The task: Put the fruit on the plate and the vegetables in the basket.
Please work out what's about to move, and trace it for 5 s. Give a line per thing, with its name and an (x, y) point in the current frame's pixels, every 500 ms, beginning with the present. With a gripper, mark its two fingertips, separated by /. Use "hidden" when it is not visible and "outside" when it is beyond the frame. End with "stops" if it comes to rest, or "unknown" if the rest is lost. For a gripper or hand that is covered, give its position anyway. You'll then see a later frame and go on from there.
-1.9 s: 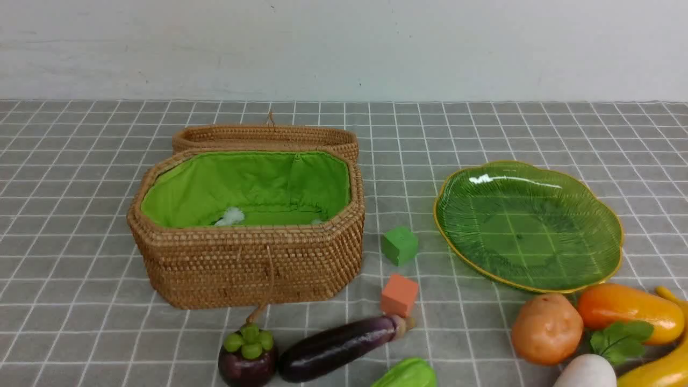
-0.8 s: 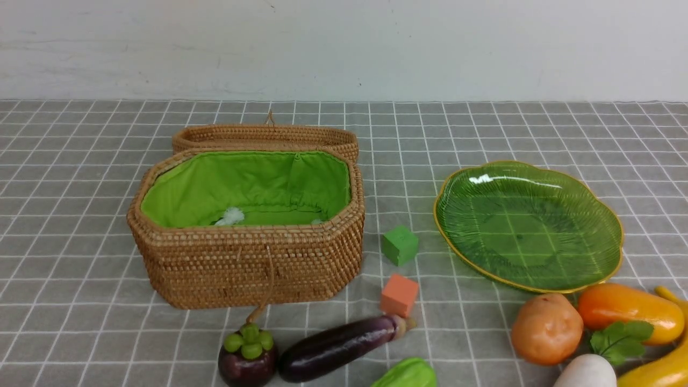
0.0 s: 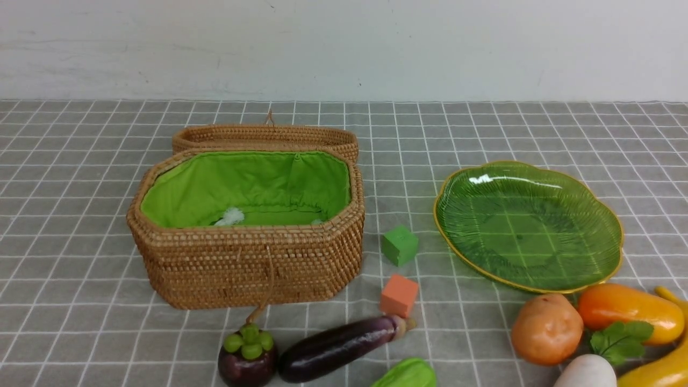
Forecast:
white radish with green leaves: (591, 373) (591, 373) (591, 373) (591, 373) (591, 373) (593, 373) (593, 370) (598, 325) (605, 254) (402, 138) (282, 144)
robot's right gripper: outside outside outside outside outside (575, 364)/outside outside outside (562, 266)/(608, 278) (384, 163)/(421, 159) (260, 166)/(293, 146)

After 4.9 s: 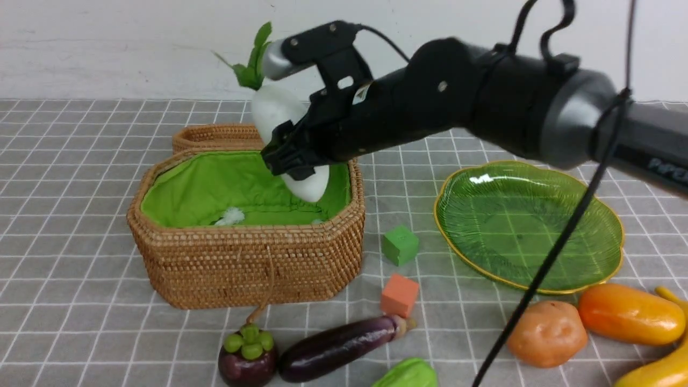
white radish with green leaves: (286, 133) (265, 189) (249, 230) stops
brown potato: (546, 333) (546, 333) (546, 333) (546, 333) (545, 332) (538, 328) (538, 326) (550, 327) (549, 307) (501, 225) (374, 183)
robot's right gripper: (270, 156)/(303, 138) (255, 196)/(295, 167) (309, 175)/(345, 139) (537, 249)/(596, 220) (554, 286)/(619, 313) (506, 322)/(559, 356) (505, 324)/(554, 354) (520, 328)/(575, 350) (534, 332)/(589, 343) (481, 246)/(534, 247) (311, 174)/(361, 162)

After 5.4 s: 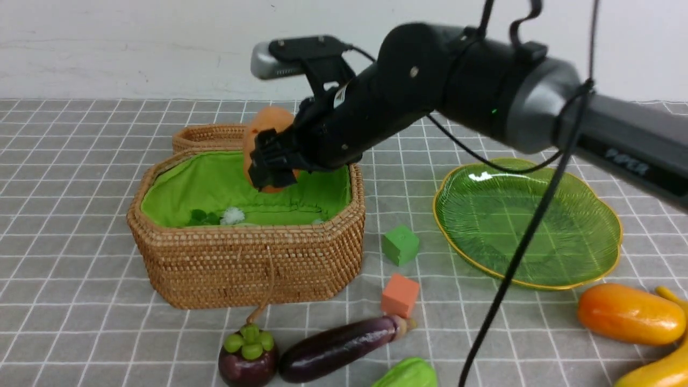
brown potato: (273, 149) (281, 178) (287, 203) stops
yellow banana: (667, 353) (667, 353) (667, 353) (667, 353) (667, 353) (667, 346) (667, 337) (676, 319) (686, 235) (657, 154) (584, 188)
orange mango: (631, 314) (631, 314) (631, 314) (631, 314) (631, 314) (615, 317) (594, 320) (592, 327) stops
robot's right gripper: (257, 176)/(303, 161) (268, 179)/(318, 164) (391, 148)/(443, 124) (630, 231)/outside (665, 359)/outside (669, 330)/outside (638, 369)/outside (665, 371)/outside outside (660, 209)/outside (566, 217)/(600, 223)

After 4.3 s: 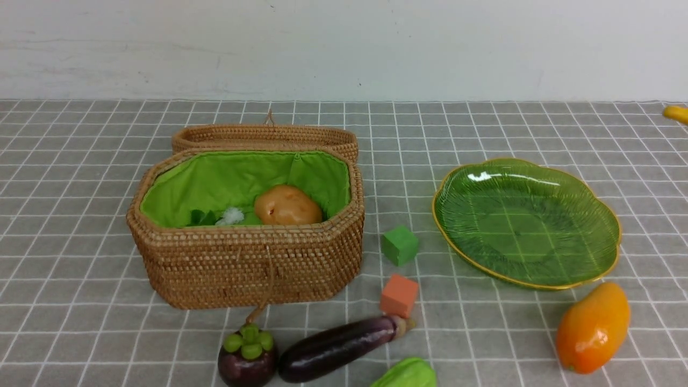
yellow banana: (686, 140) (613, 174) (540, 209) (538, 211) (536, 212) (534, 210) (534, 210) (534, 210) (536, 209) (544, 207) (544, 206)
orange mango: (592, 328) (592, 328) (592, 328) (592, 328) (592, 328) (579, 331) (586, 342) (580, 270) (560, 223) (520, 223) (489, 215)
robot's right gripper: outside (584, 214)/(610, 218) (567, 219)/(616, 228) (611, 289)/(664, 318) (605, 301)/(657, 334) (554, 307)/(601, 340) (556, 322)/(601, 348) (555, 224)/(600, 239) (538, 209)/(579, 221) (534, 221)/(583, 233) (642, 201)/(663, 204)

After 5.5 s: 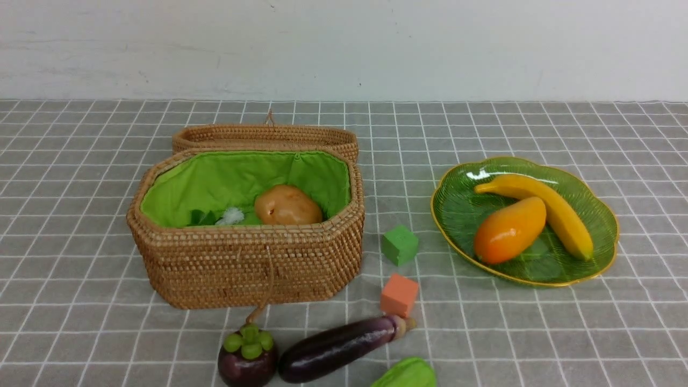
orange mango: (510, 230) (495, 218) (483, 212) (492, 217) stops
purple mangosteen: (248, 358) (248, 358) (248, 358) (248, 358) (248, 358) (248, 358) (248, 358) (248, 358) (248, 358) (244, 355) (248, 335)
robot's left gripper: outside outside outside outside outside outside outside outside (128, 272)/(159, 273) (199, 345)/(261, 343) (213, 349)/(266, 349)

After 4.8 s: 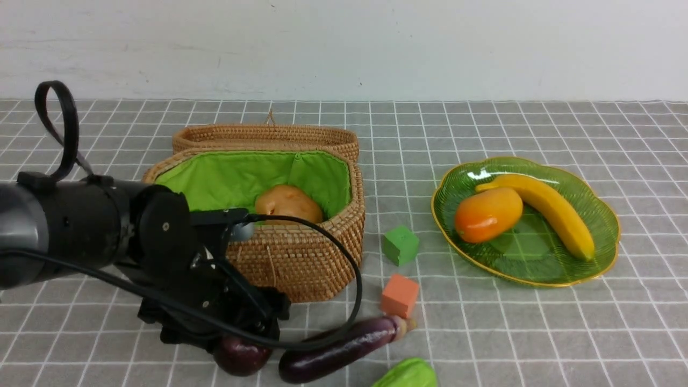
purple mangosteen: (243, 347) (255, 317) (417, 251) (530, 222) (533, 247) (526, 245) (536, 257) stops
green gourd: (400, 384) (400, 384) (400, 384) (400, 384) (400, 384) (399, 384) (388, 379) (305, 218) (238, 172) hidden hidden
purple eggplant: (343, 347) (343, 347) (343, 347) (343, 347) (343, 347) (343, 347) (343, 347) (343, 347) (343, 347) (343, 347) (347, 275)
robot's left gripper: (220, 345)/(272, 344) (218, 321)/(274, 320) (444, 172)/(495, 177) (501, 207)/(552, 207) (458, 192)/(508, 199) (344, 312)/(387, 349) (358, 386)/outside (341, 228)/(378, 245) (225, 134)/(273, 138) (267, 265)/(314, 299) (314, 345)/(339, 373)

